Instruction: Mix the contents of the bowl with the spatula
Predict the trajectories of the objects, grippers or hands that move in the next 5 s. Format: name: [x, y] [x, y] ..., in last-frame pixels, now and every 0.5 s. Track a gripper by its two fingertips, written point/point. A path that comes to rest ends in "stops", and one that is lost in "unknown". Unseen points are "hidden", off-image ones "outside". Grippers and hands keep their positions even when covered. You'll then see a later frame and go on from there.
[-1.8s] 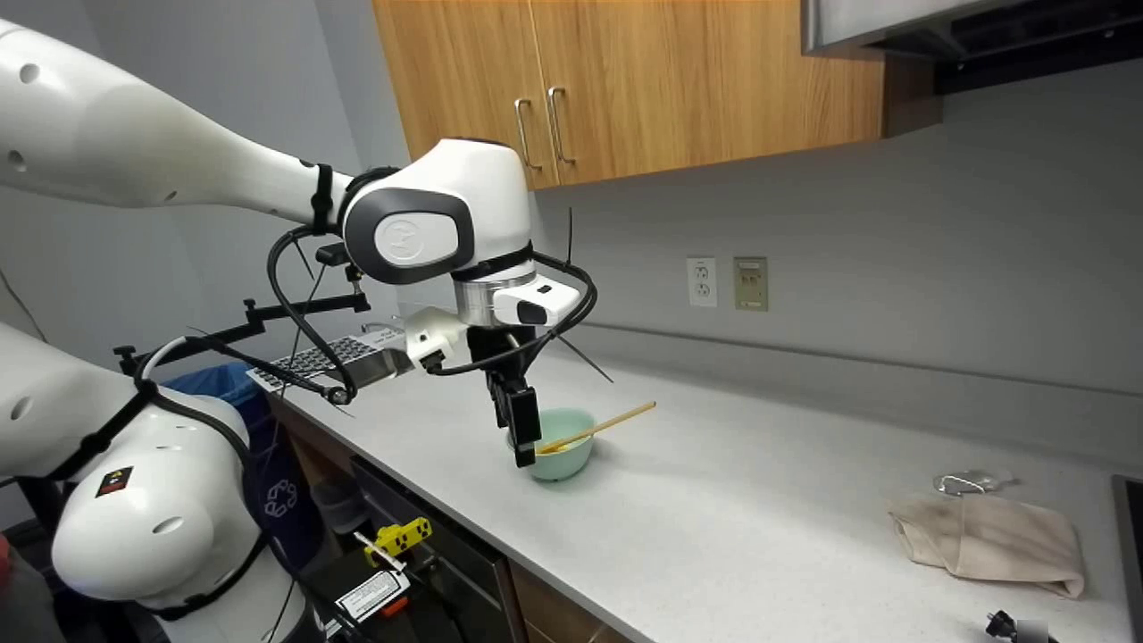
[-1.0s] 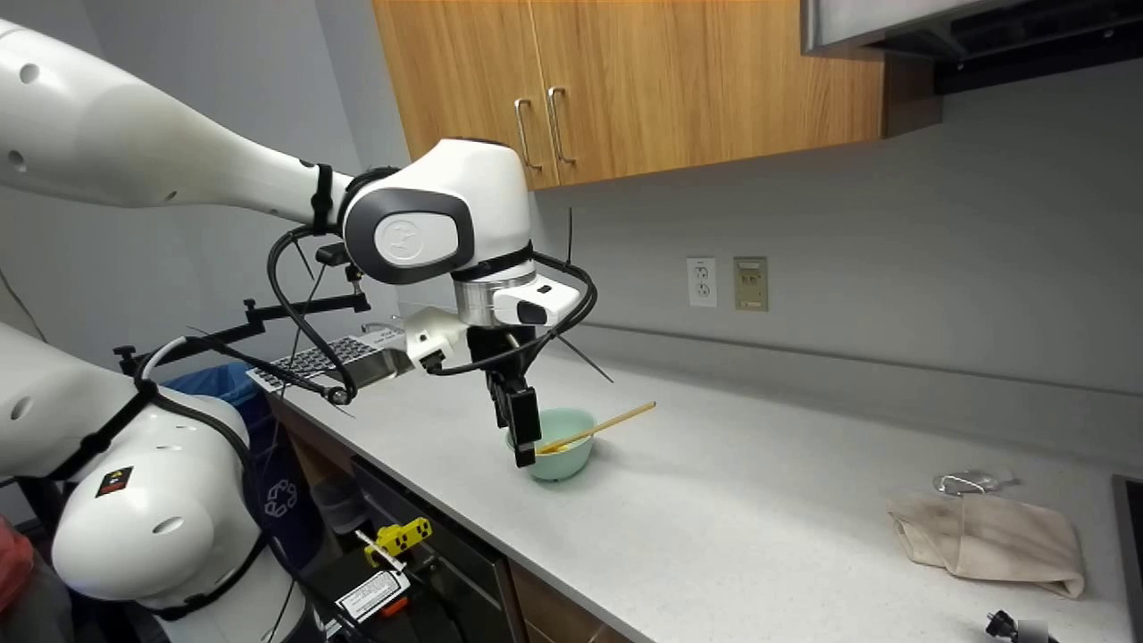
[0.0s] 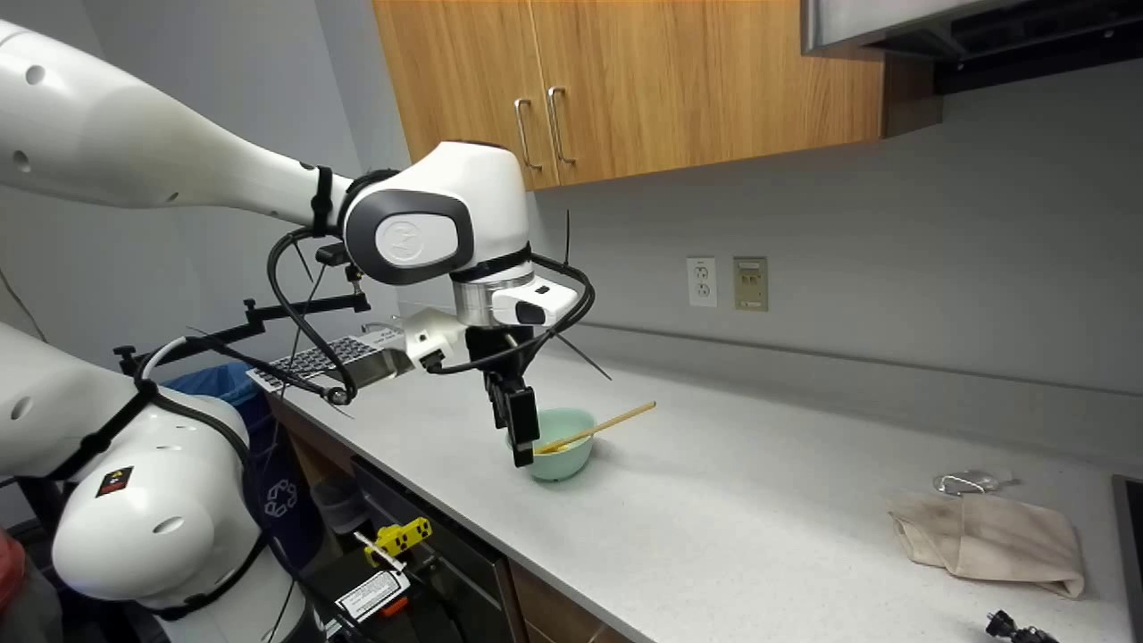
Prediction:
gripper: [525, 464]/[506, 429] [521, 449]/[504, 415] [528, 432]/[515, 398] [528, 433]/[520, 399] [544, 421]/[544, 389] [553, 413]/[553, 381] [557, 416]/[562, 385] [598, 406]/[604, 375] [599, 414]/[606, 383] [602, 425]/[611, 394] [604, 427]/[614, 395]

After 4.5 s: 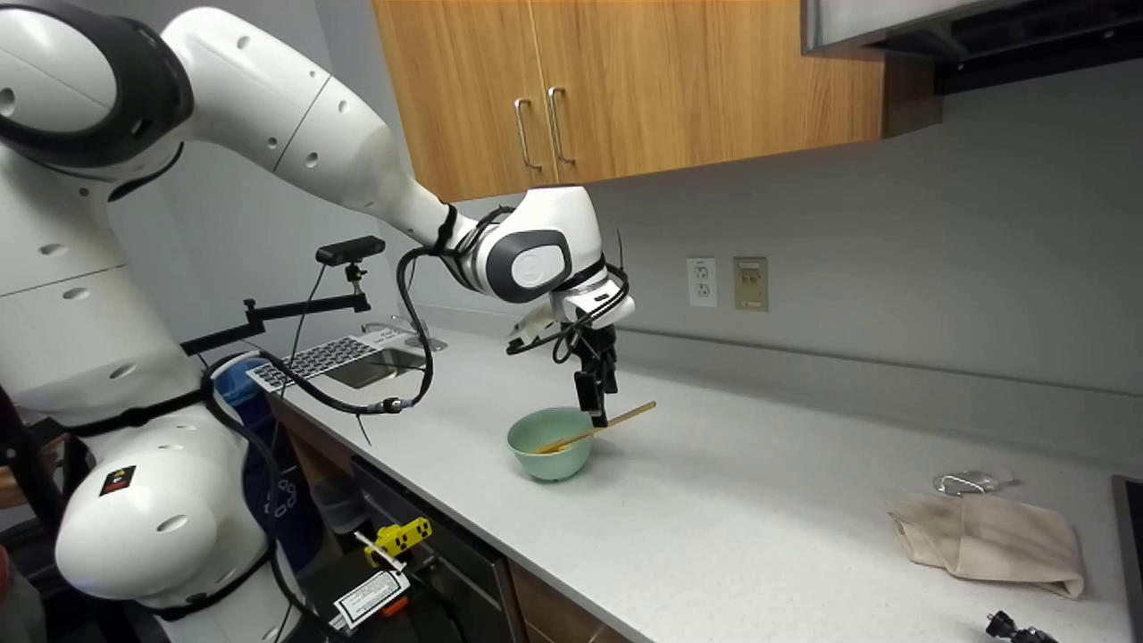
yellow spatula with wooden handle: [593, 430] [593, 430] [593, 430] [593, 430] [593, 430] [593, 430] [591, 425] [589, 420] [592, 414] [595, 409] [598, 403]
gripper: [602, 425]/[612, 394] [605, 427]/[615, 395] [621, 421]/[630, 388] [622, 425]/[631, 393] [622, 432]/[629, 402] [632, 428]/[635, 415] [636, 418]/[637, 412] [633, 395]/[632, 390] [627, 380]/[626, 375] [625, 372]/[623, 367] [612, 379]/[610, 374]

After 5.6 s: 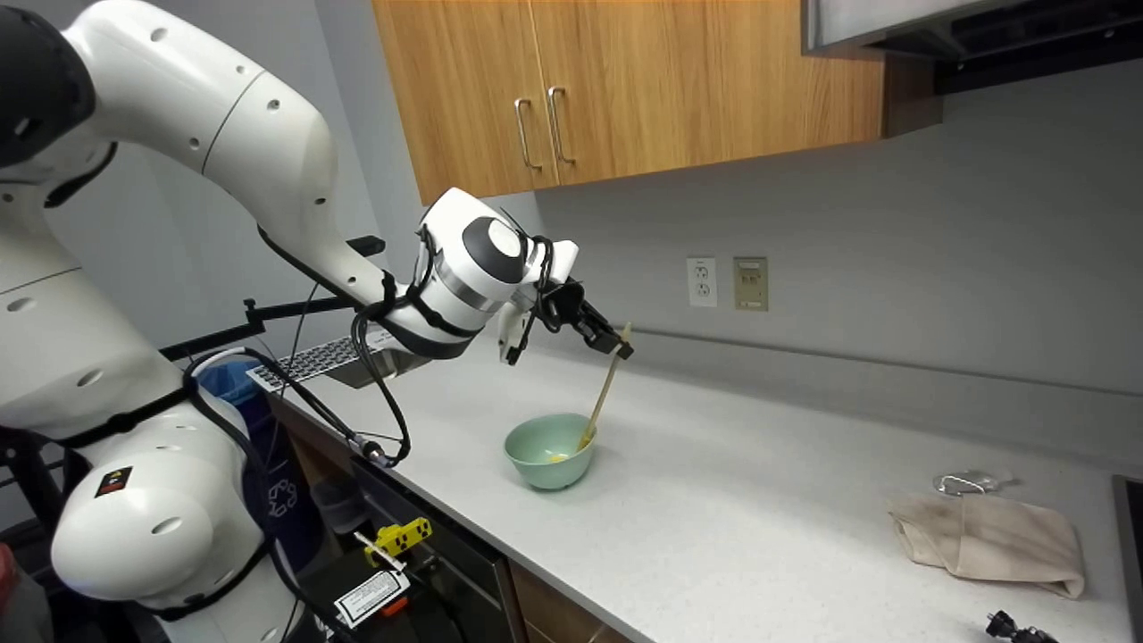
green bowl: [550, 450] [536, 451] [522, 451] [514, 452] [509, 452] [491, 454] [491, 454] [491, 454] [491, 454] [478, 459] [488, 457]
yellow spatula with wooden handle: [602, 397] [587, 405] [572, 413] [566, 415] [558, 416] [527, 425] [529, 416] [530, 415] [527, 419] [522, 428] [543, 415]
gripper: [627, 354]/[624, 349] [617, 373]/[615, 368] [599, 392]/[598, 386] [608, 379]/[607, 373] [607, 380]/[605, 374] [571, 392]/[569, 386] [579, 368]/[577, 362] [573, 373]/[571, 368] [568, 383]/[565, 378] [565, 396]/[563, 391] [585, 377]/[583, 372]

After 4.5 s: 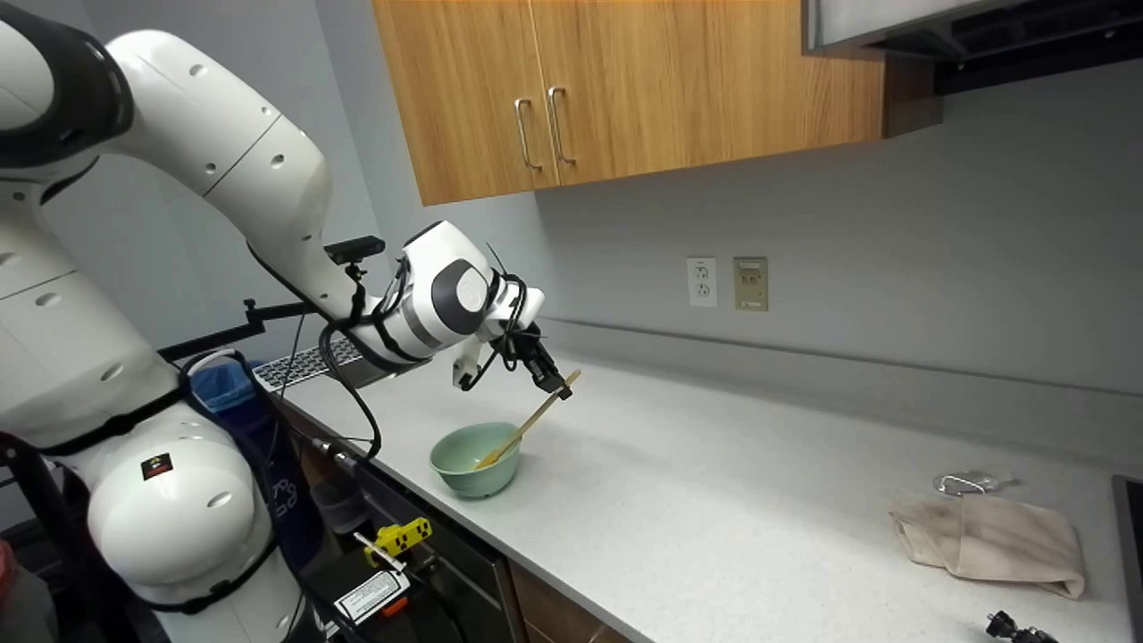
yellow spatula with wooden handle: [521, 429] [545, 414] [548, 413] [549, 413] [550, 413] [548, 419] [545, 425] [544, 429] [552, 421] [548, 425] [541, 432]
gripper: [566, 395]/[564, 390] [586, 375]/[584, 370] [585, 356]/[583, 351] [580, 383]/[578, 377] [588, 374]/[586, 369] [592, 353]/[590, 349] [587, 372]/[585, 367] [591, 400]/[589, 395] [600, 380]/[598, 375] [595, 398]/[594, 393] [597, 410]/[595, 399]

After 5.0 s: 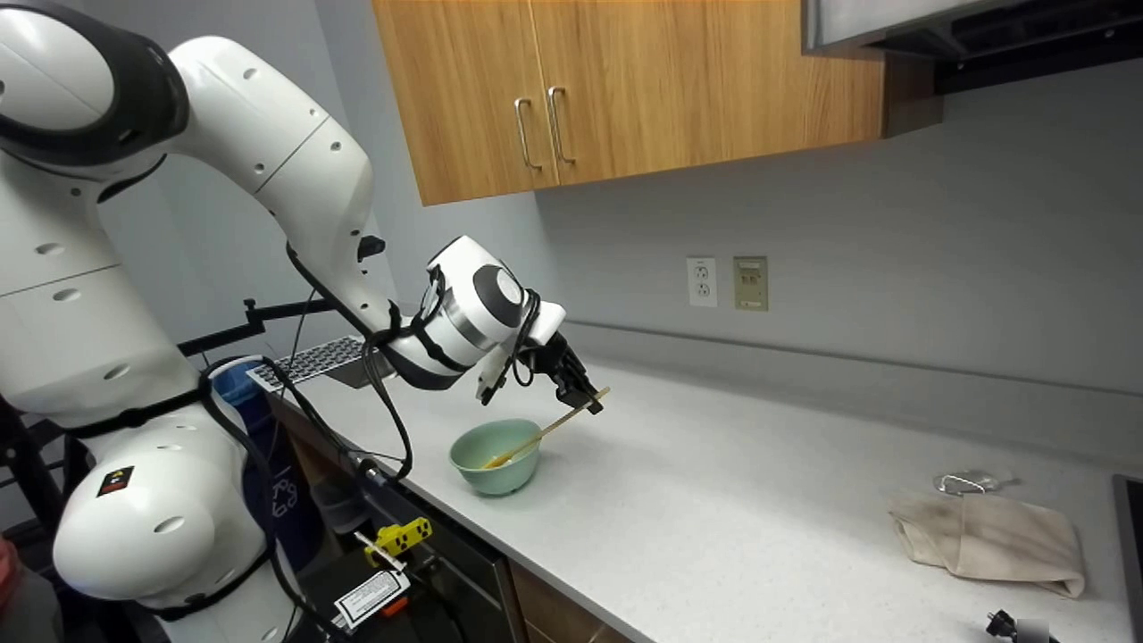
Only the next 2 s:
gripper: [597, 410]/[595, 399] [587, 426]/[586, 397] [563, 435]/[567, 402] [570, 382]/[573, 351] [559, 374]/[564, 344]

